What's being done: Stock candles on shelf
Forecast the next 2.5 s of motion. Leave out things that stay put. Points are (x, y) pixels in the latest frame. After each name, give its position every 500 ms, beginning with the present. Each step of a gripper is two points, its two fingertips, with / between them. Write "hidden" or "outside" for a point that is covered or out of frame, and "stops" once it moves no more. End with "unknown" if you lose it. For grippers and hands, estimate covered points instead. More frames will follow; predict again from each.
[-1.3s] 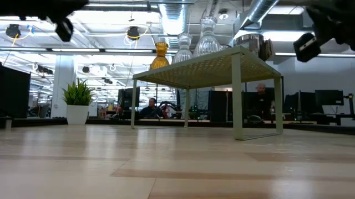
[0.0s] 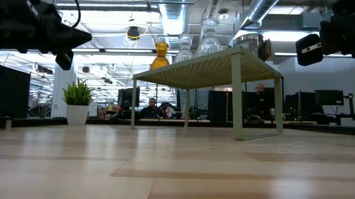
robot's left gripper: (91, 39)/(91, 38) (93, 47)/(92, 46) (91, 37)/(90, 36) (89, 29)/(89, 28) stops

